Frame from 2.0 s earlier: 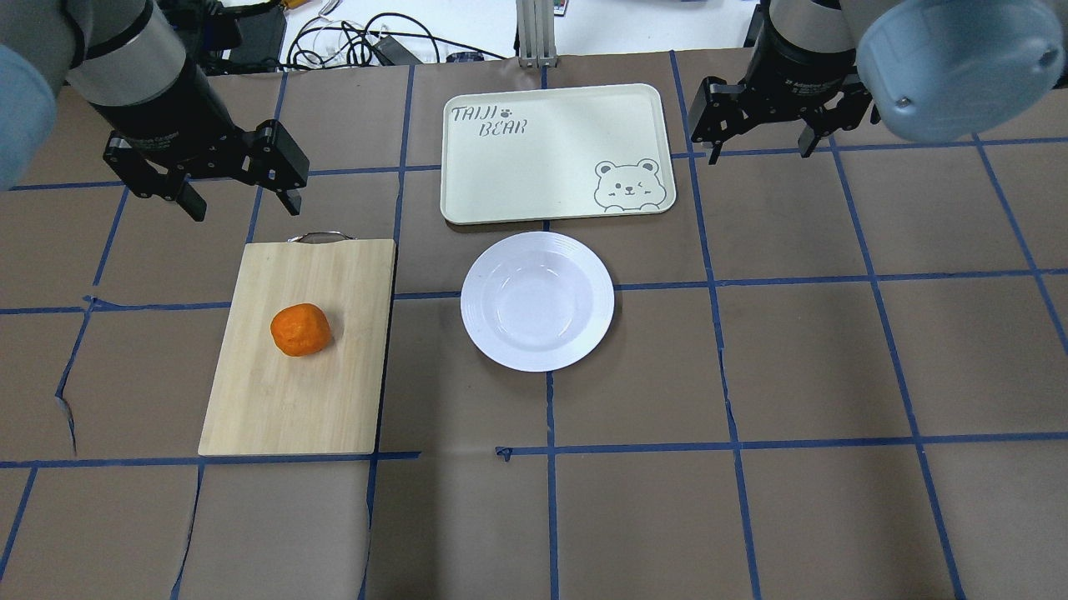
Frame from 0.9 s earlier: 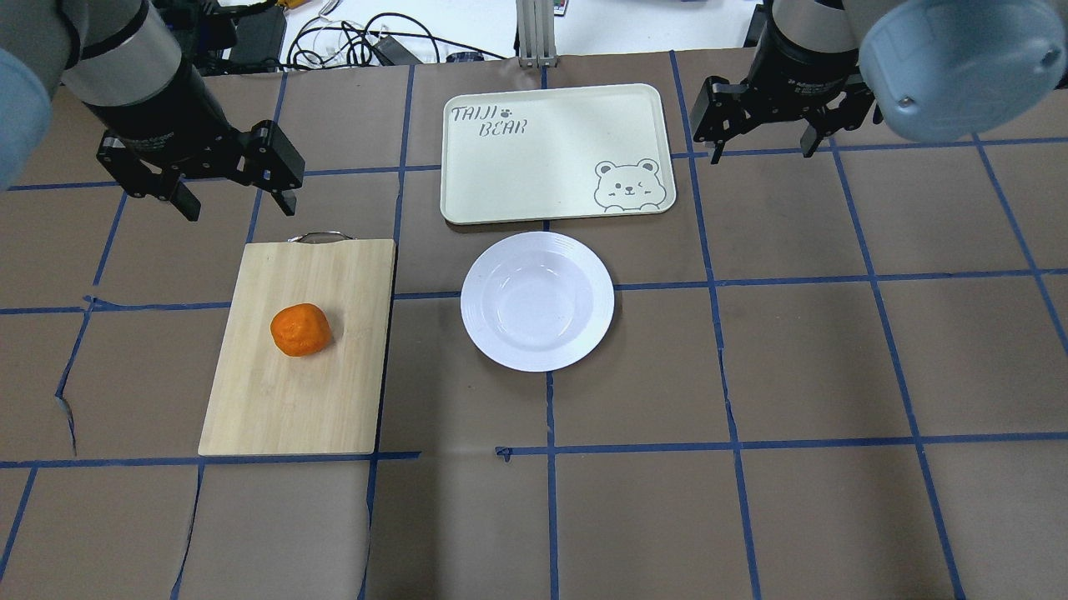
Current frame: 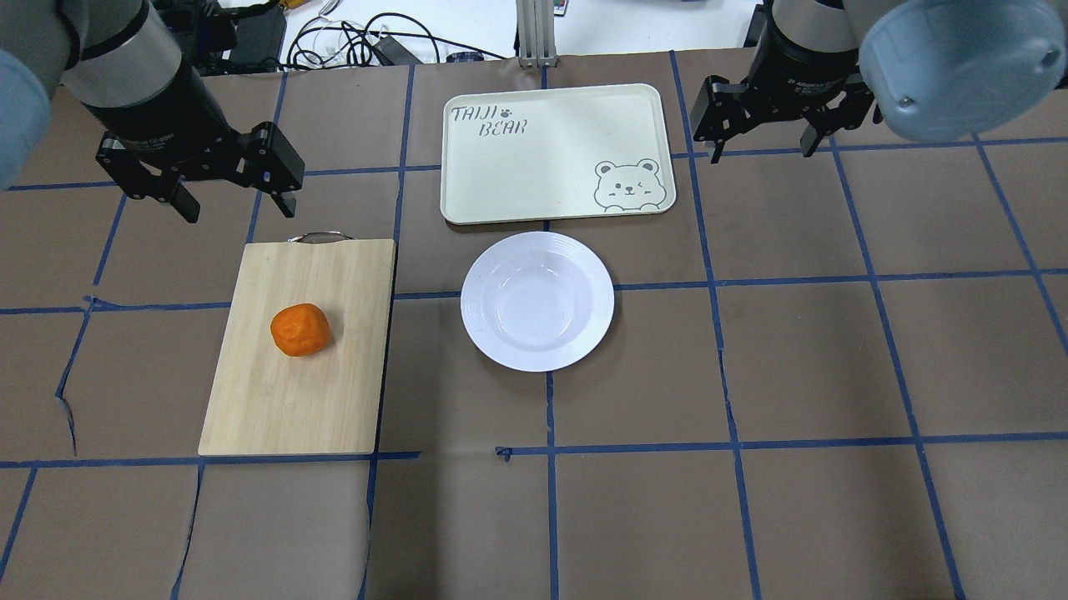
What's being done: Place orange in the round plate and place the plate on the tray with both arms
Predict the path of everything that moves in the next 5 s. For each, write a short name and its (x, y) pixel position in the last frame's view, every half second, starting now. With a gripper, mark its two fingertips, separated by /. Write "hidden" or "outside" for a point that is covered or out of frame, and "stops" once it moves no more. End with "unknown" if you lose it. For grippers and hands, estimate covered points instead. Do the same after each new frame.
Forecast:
orange: (300, 330) (300, 330) (300, 330) (300, 330) (300, 330) (300, 330) (299, 329) (296, 320) (300, 274) (383, 234) (469, 248)
robot's left gripper: (200, 216)/(288, 210) (190, 218)/(278, 212) (168, 255)/(250, 242) (212, 293)/(281, 278) (252, 302)/(314, 286) (271, 314)/(329, 297) (278, 329)/(330, 314) (274, 319)/(318, 307) (278, 256)/(322, 240) (362, 238)/(402, 216) (444, 255)/(481, 230)

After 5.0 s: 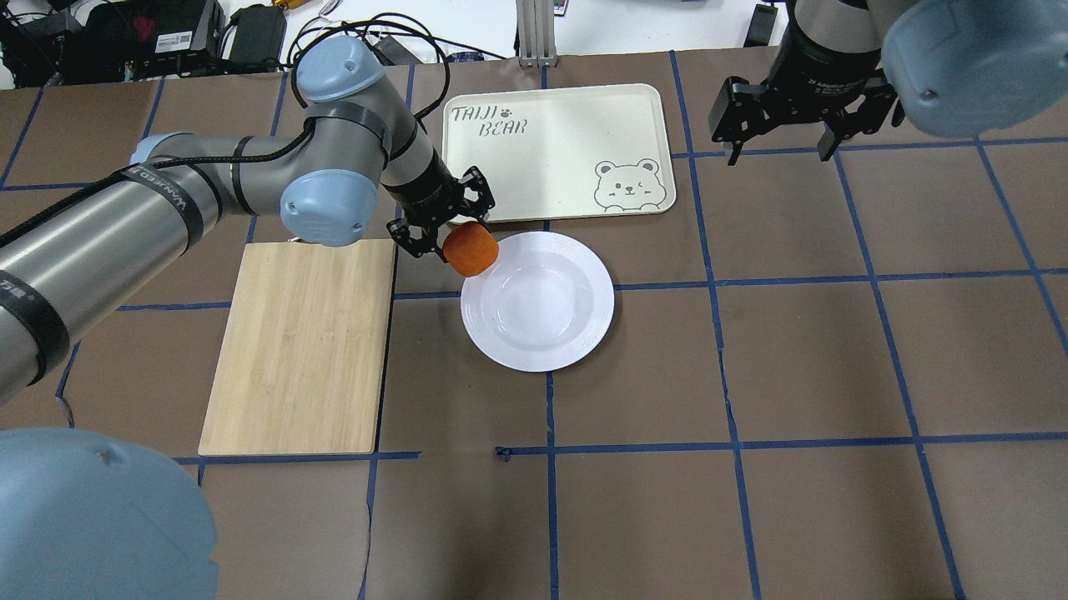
orange: (469, 248) (505, 263) (511, 281) (511, 291) (512, 285) (512, 283) (512, 283) (512, 283) (511, 283) (506, 283) (500, 277)
robot's left gripper: (444, 255)/(481, 230) (485, 272)/(522, 247) (483, 276)/(533, 241) (450, 236)/(503, 202) (342, 157)/(408, 128) (235, 154)/(312, 125) (195, 165)/(279, 144) (196, 164)/(280, 143) (190, 162)/(276, 141) (189, 166)/(276, 145) (191, 173)/(277, 153)
robot's right gripper: (733, 157)/(818, 155) (734, 158)/(818, 155) (732, 156)/(816, 154) (685, 166)/(760, 173) (626, 225)/(685, 239) (583, 271)/(636, 286) (563, 283)/(614, 299) (555, 290)/(605, 307) (555, 295)/(600, 310) (562, 300)/(586, 308) (568, 298)/(576, 300)

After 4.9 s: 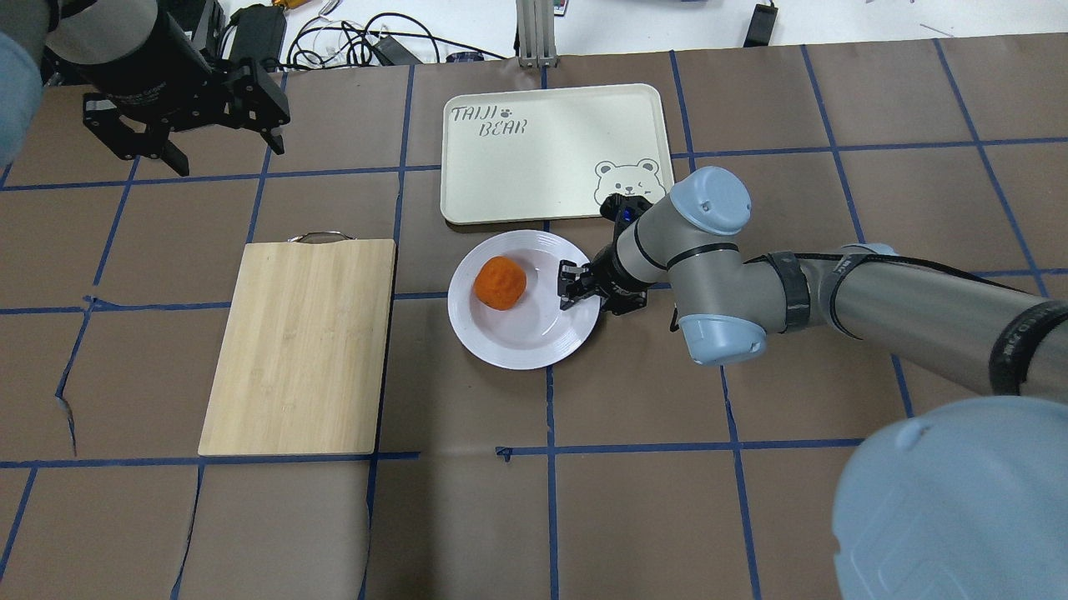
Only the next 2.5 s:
orange: (499, 282) (502, 259) (507, 193) (511, 141) (532, 116) (536, 118)
round white plate: (524, 298) (526, 276) (531, 213) (532, 156) (551, 130) (556, 133)
robot's left gripper: (190, 172)/(277, 151) (193, 181)/(279, 162) (196, 191)/(282, 174) (208, 198)/(293, 181) stops
robot's right gripper: (568, 300)/(576, 303) (572, 275)/(576, 277) (576, 220)/(579, 222) (572, 150)/(575, 152) (593, 135)/(607, 143) (618, 114)/(665, 132)

